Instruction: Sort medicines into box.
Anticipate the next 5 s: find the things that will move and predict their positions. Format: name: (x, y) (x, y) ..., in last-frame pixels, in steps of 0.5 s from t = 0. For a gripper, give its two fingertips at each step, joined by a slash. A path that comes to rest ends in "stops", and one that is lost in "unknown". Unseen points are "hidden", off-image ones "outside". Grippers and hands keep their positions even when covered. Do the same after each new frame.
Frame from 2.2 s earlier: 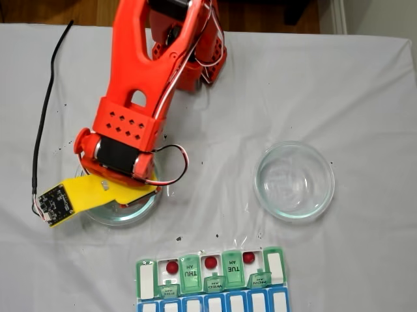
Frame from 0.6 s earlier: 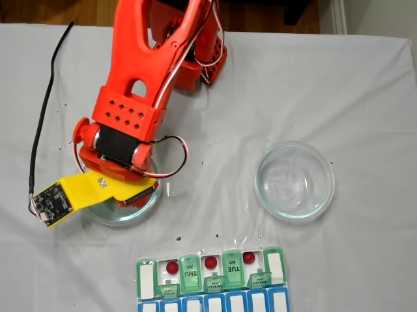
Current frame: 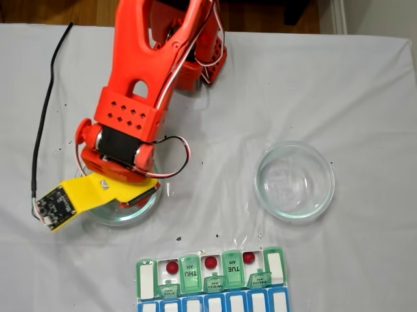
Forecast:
green pill 1: hidden hidden hidden hidden hidden hidden hidden (228, 246) (247, 258) (254, 265) (254, 269)
gripper: (133, 192)/(140, 204) (134, 189)/(141, 200) (134, 189)/(141, 199) (131, 191)/(139, 202) (131, 190)/(135, 196) (126, 194)/(130, 199) (149, 220)/(153, 226) (238, 249)/(242, 255) (253, 260)/(257, 266) (254, 262)/(259, 267) (251, 258)/(266, 275)

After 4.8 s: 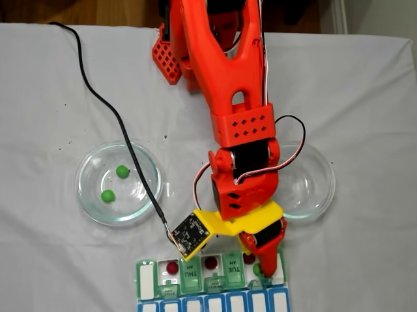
green pill 1: (259, 269) (248, 269) stops
gripper: (252, 260)/(266, 276) (248, 255)/(254, 262) (186, 232)/(186, 232) (123, 181)/(123, 181) (119, 170)/(123, 176) (121, 172)/(135, 191) (122, 176)/(137, 195) (121, 173)/(136, 192) (121, 172)/(137, 191) stops

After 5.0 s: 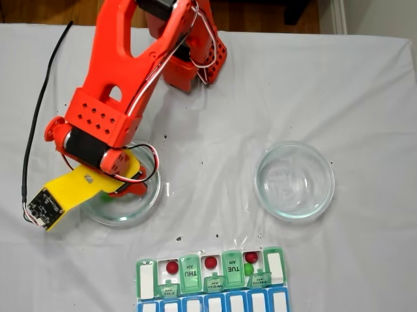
green pill 2: hidden hidden hidden hidden hidden (150, 214) (189, 241) hidden (218, 268) (213, 275) (214, 274)
gripper: (122, 170)/(138, 189) (121, 172)/(136, 189) (119, 172)/(133, 189) (120, 171)/(125, 177) (122, 169)/(127, 174) (114, 199)/(118, 206) (205, 248)/(210, 255) (215, 266)/(219, 273) (212, 265)/(216, 272) (209, 270)/(217, 286) (204, 267)/(211, 282)

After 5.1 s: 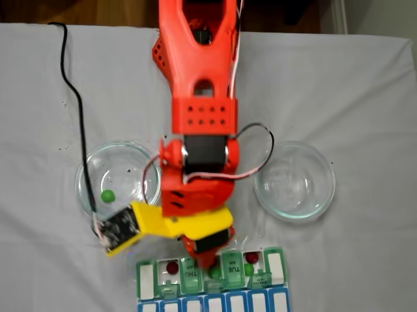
green pill 3: (108, 196) hidden (108, 196) (108, 196) (107, 197) (106, 198) (106, 200) (114, 197) (134, 216) (147, 252) hidden
gripper: (196, 259)/(200, 267) (153, 208)/(153, 208) (108, 180)/(110, 182) (108, 189)/(120, 201) (106, 197)/(116, 207) (106, 198)/(117, 207) (104, 203)/(113, 211) (107, 200)/(113, 205) (129, 211)/(134, 217) (167, 267)/(169, 275) (172, 274)/(173, 282)

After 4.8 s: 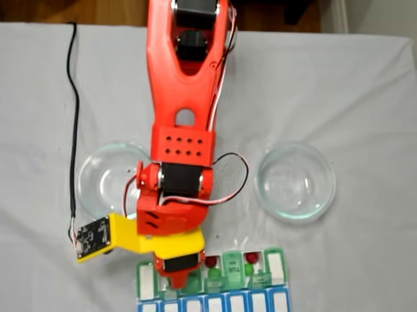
green MON AM lid: (260, 280) (260, 280) (260, 280) (260, 280) (260, 280) (259, 278) (258, 275) (256, 271) (255, 268) stops
green FRI AM lid: (169, 292) (170, 302) (169, 292) stops
gripper: (172, 276)/(173, 284) (172, 273)/(175, 295) (162, 273)/(162, 275) (263, 288)/(263, 288) (286, 295)/(286, 295) (262, 292)/(262, 292) (254, 271)/(254, 271) (258, 256)/(258, 256) (254, 243)/(254, 243) (253, 236)/(253, 236) (225, 300)/(225, 300)

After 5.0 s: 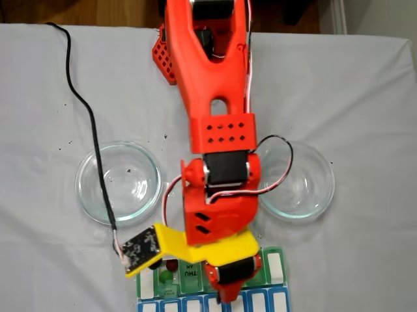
green WED AM lid: (215, 285) hidden hidden (214, 278) (212, 272) stops
green FRI AM lid: (169, 291) (169, 291) (169, 291) (169, 291) (169, 291) (169, 291) hidden hidden hidden (169, 277) (169, 277)
gripper: (225, 300)/(225, 300) (209, 299)/(209, 299) (210, 293)/(210, 293) (210, 282)/(210, 282) (208, 260)/(208, 260) (207, 261)/(207, 261) outside outside (169, 297)/(169, 297) (178, 267)/(178, 267) (166, 265)/(166, 265)

